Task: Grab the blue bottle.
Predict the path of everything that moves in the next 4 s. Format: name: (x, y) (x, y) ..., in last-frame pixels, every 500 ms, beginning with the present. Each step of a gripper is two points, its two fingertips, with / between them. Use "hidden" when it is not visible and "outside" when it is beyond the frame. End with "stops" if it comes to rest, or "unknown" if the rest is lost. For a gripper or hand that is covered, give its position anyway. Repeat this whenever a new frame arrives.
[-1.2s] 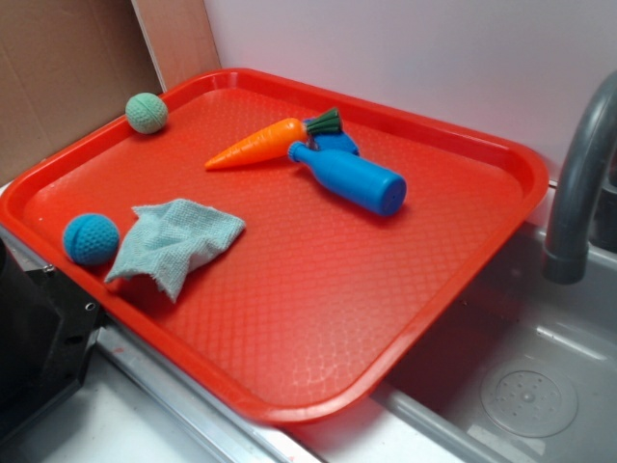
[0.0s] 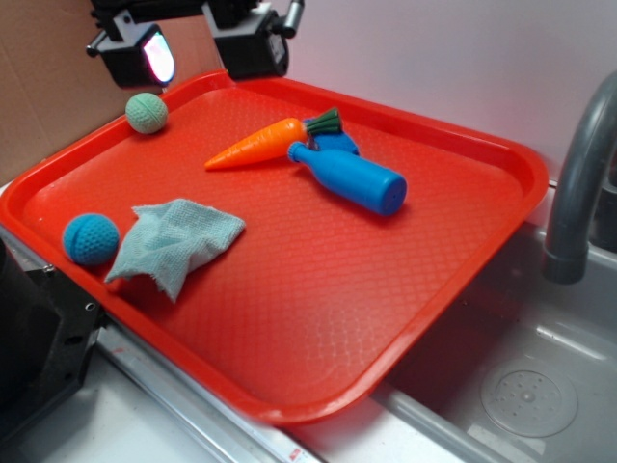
blue plastic bottle: (353, 179) (353, 179) (353, 179) (347, 169) (345, 165) (345, 165) (289, 142) (218, 114) (175, 97)
robot's right gripper: (178, 87)/(266, 75) (233, 128)/(320, 116) (319, 191)/(401, 177) (330, 206)/(408, 191) (281, 118)/(357, 78) (307, 142)/(374, 107) (344, 189)/(406, 166) (295, 191)/(356, 174) (129, 79)/(188, 72)

